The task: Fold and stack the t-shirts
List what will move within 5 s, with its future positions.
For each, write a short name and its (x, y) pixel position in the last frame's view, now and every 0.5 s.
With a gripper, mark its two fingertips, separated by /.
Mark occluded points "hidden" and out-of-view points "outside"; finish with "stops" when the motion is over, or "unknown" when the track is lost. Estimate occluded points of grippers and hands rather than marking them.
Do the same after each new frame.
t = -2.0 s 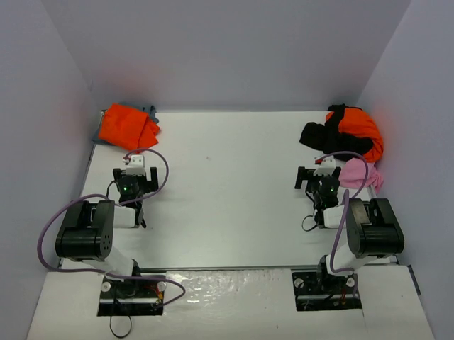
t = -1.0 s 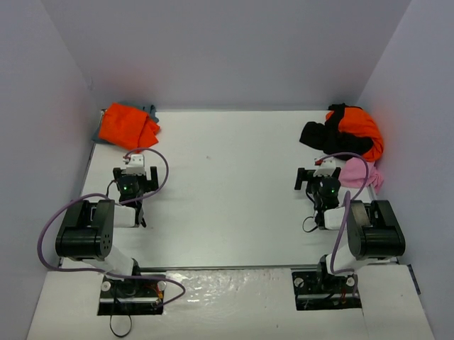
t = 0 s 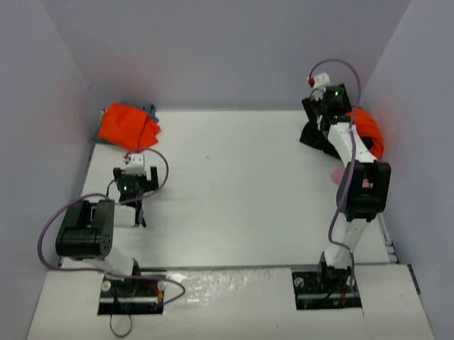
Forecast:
black t-shirt: (333, 137) (333, 137) (333, 137) (333, 137) (328, 126) (321, 113) (302, 140) (283, 163) (259, 196) (247, 213) (246, 215)
crumpled orange t-shirt: (360, 131) (360, 131) (360, 131) (360, 131) (353, 120) (343, 106) (326, 128) (299, 142) (269, 178) (256, 201) (256, 198)
robot's right gripper: (315, 115)/(340, 105) (332, 108)/(356, 101) (343, 116)/(369, 112) (348, 131)/(367, 127) (356, 128)/(359, 128) (349, 84)/(352, 83) (346, 84)/(350, 84) (279, 117)/(281, 115) (256, 173)/(262, 157) (255, 176)/(269, 154) (278, 163)/(295, 151)

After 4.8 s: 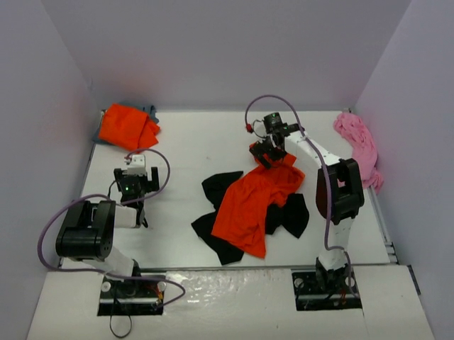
black t-shirt: (246, 215) (246, 215) (246, 213) (247, 209) (256, 198) (256, 198) (256, 198) (256, 198) (256, 198) (257, 198) (261, 194)
crumpled orange t-shirt: (255, 199) (257, 196) (266, 187) (286, 173) (336, 147) (340, 163) (337, 166) (336, 167) (336, 167) (336, 165) (338, 158)
robot's right gripper: (267, 166)/(282, 151) (280, 158)/(281, 156) (281, 164)/(282, 163) (344, 87)/(346, 87) (417, 63)/(419, 63) (382, 106)/(413, 100) (334, 106)/(340, 103) (324, 165)/(326, 164) (311, 181)/(313, 180) (307, 177)/(308, 177) (334, 145)/(335, 145)

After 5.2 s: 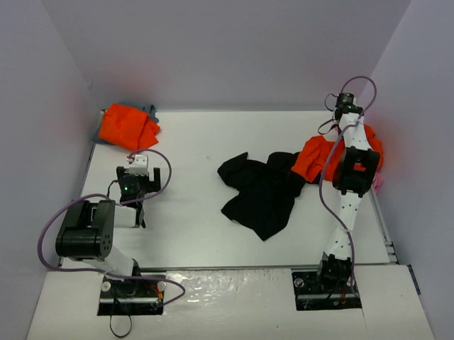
black t-shirt: (265, 191) (265, 191) (265, 191) (265, 191) (265, 189) (287, 178) (287, 178) (287, 178) (283, 179) (272, 182) (261, 185)
crumpled orange t-shirt: (338, 154) (338, 157) (338, 157) (338, 157) (343, 154) (363, 164) (362, 162) (364, 161) (364, 161) (361, 161) (358, 161)
robot's right gripper: (353, 142)/(354, 142) (362, 153)/(363, 153) (334, 126)/(335, 126) (312, 151)/(313, 151) (318, 154)/(320, 153) (365, 164)/(366, 164) (335, 121)/(358, 118) (289, 151)/(306, 144) (279, 163)/(280, 163) (243, 168)/(244, 167) (223, 218)/(223, 217)

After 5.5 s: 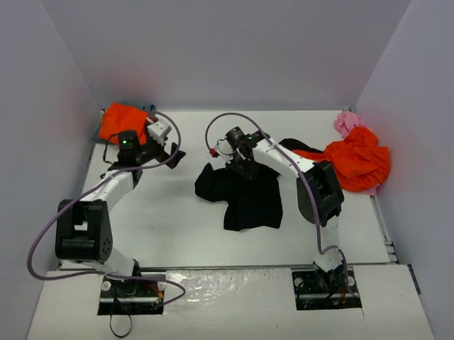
black t-shirt: (250, 188) (254, 188) (259, 188) (252, 195) (250, 195) (251, 195) (252, 195) (250, 195) (247, 196) stops
crumpled orange t-shirt: (354, 161) (350, 162) (350, 162) (344, 166) (352, 164) (350, 164) (350, 164) stops
robot's left gripper: (169, 140)/(187, 154) (219, 168)/(229, 184) (237, 173)/(246, 188) (214, 187)/(224, 198) (179, 201)/(194, 211) (193, 154)/(209, 169) (235, 181)/(245, 197) (229, 183)/(239, 198) (191, 181)/(206, 191) (179, 189)/(195, 198) (219, 165)/(231, 182)
robot's right gripper: (247, 178)/(247, 177) (302, 156)/(303, 155) (315, 163)/(316, 162) (350, 176)/(351, 175) (369, 175)/(370, 175) (362, 132)/(364, 132) (333, 148)/(335, 148) (337, 156)/(339, 156) (363, 166)/(365, 166) (366, 195)/(368, 194) (370, 194)/(371, 194)

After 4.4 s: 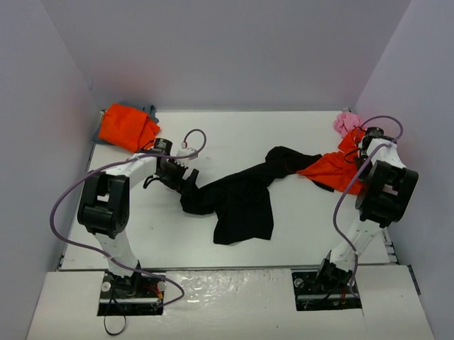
black t-shirt: (245, 197) (245, 197) (245, 197) (245, 197) (247, 194) (246, 194) (246, 196) (243, 201) (240, 207) (237, 212) (236, 212)
crumpled orange t-shirt: (346, 165) (346, 164) (346, 164) (346, 164) (346, 164) (346, 164) (346, 164) (344, 156) (341, 146) (339, 139) (338, 139)
pink t-shirt: (360, 155) (360, 155) (360, 155) (360, 155) (360, 155) (360, 155) (360, 155) (357, 147) (355, 136) (353, 129) (353, 129)
robot's left gripper: (178, 188)/(194, 197) (206, 170)/(220, 185) (231, 182)/(243, 197) (232, 181)/(245, 196) (236, 179)/(249, 195) (237, 180)/(249, 195) (235, 179)/(248, 188) (240, 195)/(241, 195) (234, 206)/(234, 207) (230, 210)/(230, 211) (229, 209)/(230, 210)
robot's right gripper: (368, 188)/(370, 188) (370, 193)/(371, 193) (370, 194)/(371, 194) (370, 194)/(371, 193) (370, 194)/(371, 193) (370, 193)/(371, 193) (370, 193)/(371, 193) (369, 191)/(371, 191) (361, 162)/(362, 162) (356, 147)/(357, 147) (356, 96)/(358, 97)

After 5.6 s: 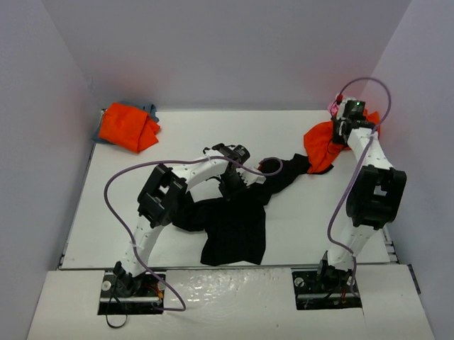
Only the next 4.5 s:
crumpled orange t-shirt: (338, 138) (338, 138) (340, 137) (344, 134) (345, 133) (345, 133) (345, 133) (345, 133) (346, 132) (353, 127)
robot's right gripper: (337, 141)/(339, 141) (325, 149)/(327, 149) (314, 151)/(316, 151) (323, 129)/(325, 129) (344, 129)/(345, 129) (358, 71)/(360, 71) (336, 148)/(337, 148) (329, 153)/(330, 153) (324, 149)/(325, 149) (334, 125)/(335, 125)

